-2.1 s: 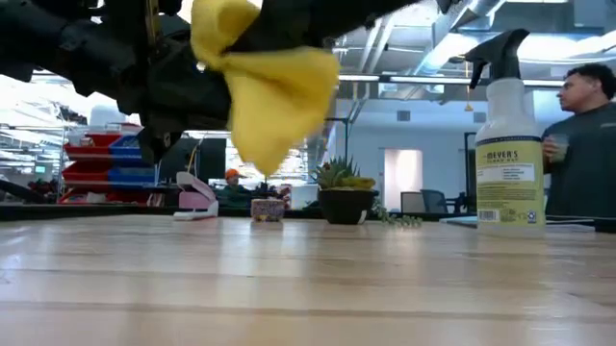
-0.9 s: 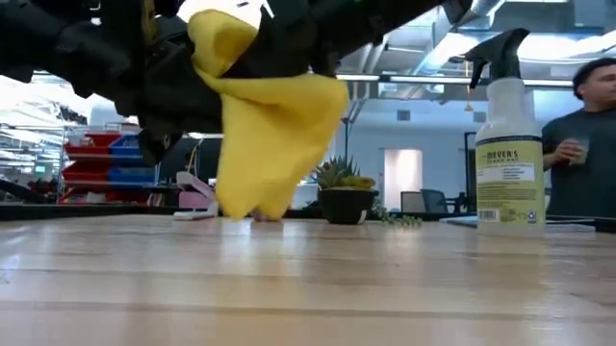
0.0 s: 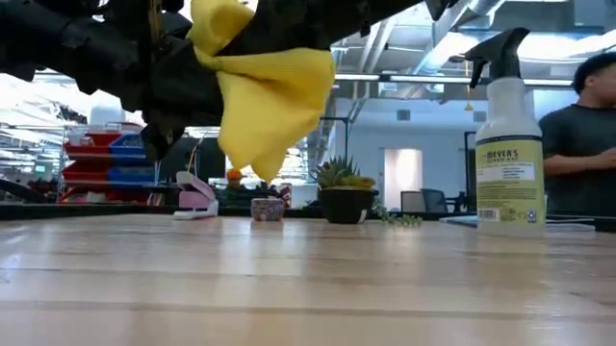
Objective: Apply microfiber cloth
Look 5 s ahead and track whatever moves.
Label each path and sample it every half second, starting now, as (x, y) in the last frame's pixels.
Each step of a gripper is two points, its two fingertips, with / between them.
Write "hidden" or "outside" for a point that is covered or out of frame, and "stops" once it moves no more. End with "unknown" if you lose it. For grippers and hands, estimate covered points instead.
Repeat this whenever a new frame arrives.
yellow microfiber cloth: (266, 85) (275, 98) (292, 83) (302, 78) (281, 104) (278, 81) (304, 94) (311, 127) (326, 177) (273, 211) (260, 219)
black smartphone: (215, 81) (218, 87) (226, 88) (231, 83) (218, 86) (219, 87) (233, 86) (229, 86) (227, 82) (221, 64) (215, 66)
left gripper: (242, 109)/(236, 101) (243, 118)/(237, 110) (246, 118)/(241, 109) (246, 112)/(242, 104) (241, 117)/(236, 108) (243, 118)/(238, 109) (249, 115)/(245, 107) (237, 118)/(235, 110) (226, 119)/(227, 110) (219, 101)/(221, 93) (213, 107)/(217, 98)
right gripper: (214, 56)/(219, 62) (225, 67)/(231, 73) (245, 57)/(250, 63) (255, 53)/(261, 58) (226, 75)/(232, 81) (229, 56)/(235, 62) (252, 69)/(258, 75) (260, 104)/(266, 109) (282, 159)/(289, 164) (243, 200)/(250, 204) (253, 112)/(240, 93)

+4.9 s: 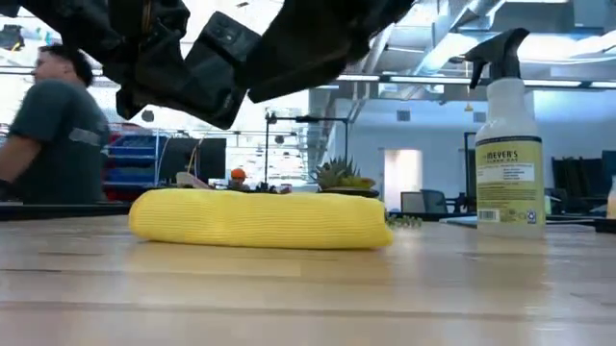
black smartphone: (216, 70) (214, 37) hidden hidden hidden hidden hidden (258, 80) (283, 90) (297, 120) (295, 133)
left gripper: (214, 111)/(218, 102) (208, 76)/(212, 67) (200, 0)/(207, 0) (168, 0)/(178, 0) (197, 0)/(204, 0) (188, 0)/(197, 0) (130, 106)/(127, 100) (136, 137)/(131, 129) (213, 85)/(216, 78) (248, 109)/(252, 103) (253, 130)/(258, 122)
right gripper: (251, 101)/(237, 81) (269, 197)/(263, 190) outside outside (279, 0)/(289, 0) (274, 0)/(284, 0) (288, 40)/(298, 46) (304, 66)/(313, 68) (322, 76)/(328, 68) (334, 103)/(341, 95) (331, 111)/(337, 103)

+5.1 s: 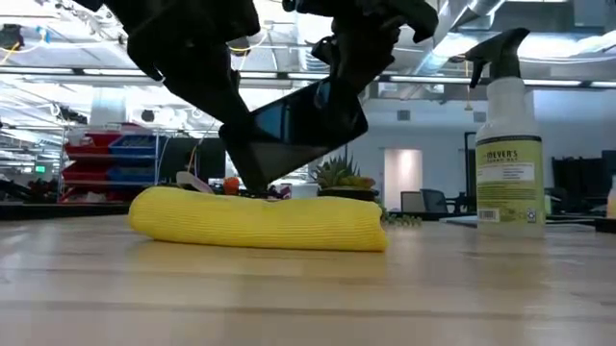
black smartphone: (294, 134) (288, 135) (261, 111) (244, 89) (246, 94) (248, 96) (249, 98) (268, 119) (291, 145) (301, 162) (257, 146)
Meyer's spray bottle: (508, 137) (508, 137) (508, 137) (508, 137) (508, 137) (508, 137) (508, 137) (512, 136) (516, 133) (514, 128) (488, 109)
left gripper: (253, 132)/(258, 123) (237, 133)/(242, 124) (221, 120)/(227, 112) (205, 104)/(211, 97) (213, 108)/(219, 101) (217, 110)/(222, 103) (218, 110)/(224, 104) (235, 139)/(241, 129) (255, 175)/(262, 161) (265, 199)/(272, 183) (233, 178)/(238, 165)
right gripper: (329, 111)/(336, 103) (323, 107)/(330, 99) (337, 44)/(344, 44) outside outside (579, 77)/(587, 80) (528, 77)/(535, 72) (505, 75)/(514, 69) (494, 72)/(506, 68) (483, 64)/(498, 61) (467, 32)/(484, 31)

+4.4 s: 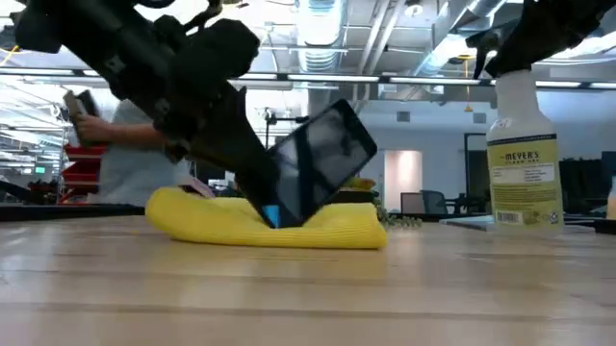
yellow microfiber cloth: (267, 222) (258, 220) (249, 218) stops
black smartphone: (310, 165) (266, 150) (222, 134) (237, 109) (233, 118) stops
Meyer's spray bottle: (520, 132) (493, 113) (466, 94) (401, 100) (375, 106) (376, 105) (367, 101) (357, 98) (347, 92) (337, 86) (367, 86)
left gripper: (271, 204)/(279, 186) (239, 182)/(245, 169) (208, 160)/(211, 151) (212, 132)/(216, 123) (212, 142)/(215, 135) stops
right gripper: (486, 70)/(500, 67) (470, 38)/(486, 37) (454, 6)/(473, 6) (389, 0)/(404, 0) (361, 0)/(373, 0) (369, 0)/(376, 0) (359, 0)/(367, 0) (349, 0)/(358, 0) (340, 0)/(351, 0) (332, 0)/(345, 0) (355, 0)/(369, 0)

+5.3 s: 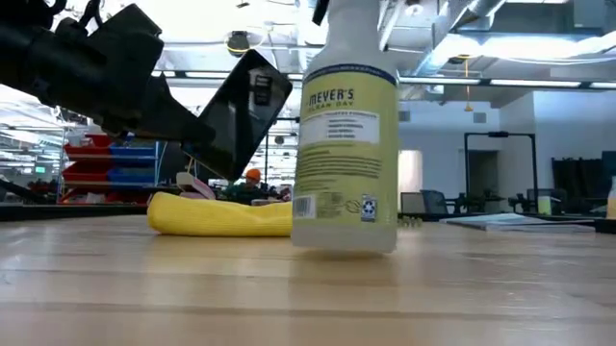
black smartphone: (237, 115) (237, 115) (239, 111) (243, 103) (247, 99) (251, 98) (260, 86) (284, 45) (284, 44) (285, 37) (283, 36)
Meyer's spray bottle: (348, 98) (347, 108) (347, 108) (346, 108) (346, 108) (346, 108) (346, 108) (338, 109) stops
left gripper: (212, 140)/(216, 133) (212, 140)/(216, 133) (215, 133)/(219, 126) (220, 124)/(224, 116) (227, 118)/(230, 111) (231, 118)/(235, 111) (238, 104)/(242, 96) (267, 62)/(269, 54) stops
right gripper: (343, 0)/(356, 0) (345, 0)/(354, 0) (387, 0)/(412, 5) (410, 47)/(423, 38) (387, 46)/(384, 47) (371, 0)/(364, 31) (351, 0)/(358, 5) (321, 2)/(332, 17) (321, 0)/(332, 9) stops

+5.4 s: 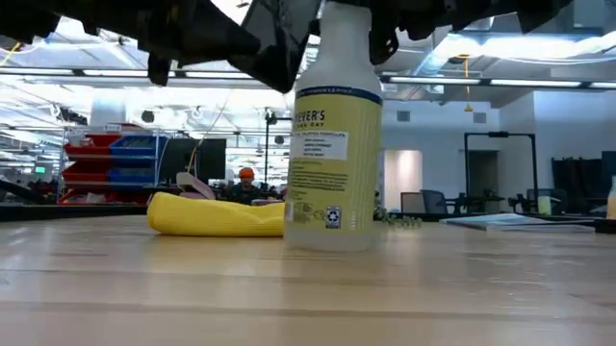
yellow microfiber cloth: (247, 217) (247, 217) (247, 217) (247, 217) (247, 217) (247, 217) (247, 217) (245, 218) (241, 219) (235, 218) (231, 217)
black smartphone: (275, 29) (268, 52) (232, 126) (232, 126) (231, 134) (230, 143) (230, 148) (224, 157) (217, 162) (209, 160) (204, 159)
Meyer's spray bottle: (337, 111) (364, 113) (370, 115) (371, 115) (416, 119) (462, 123) (486, 125) stops
left gripper: (257, 50)/(260, 42) (248, 72)/(252, 64) (218, 152)/(221, 143) (218, 152)/(221, 143) (213, 157)/(217, 149) (208, 163)/(212, 154) (205, 166)/(209, 158) (199, 179)/(203, 170) (191, 187)/(195, 178) (181, 187)/(185, 179) (174, 187)/(179, 180)
right gripper: (325, 0)/(335, 8) (346, 8)/(344, 21) (351, 20)/(346, 29) (360, 34)/(368, 29) (407, 45)/(414, 38) (455, 57)/(459, 47) (486, 63)/(491, 51) outside outside outside (208, 67)/(189, 41)

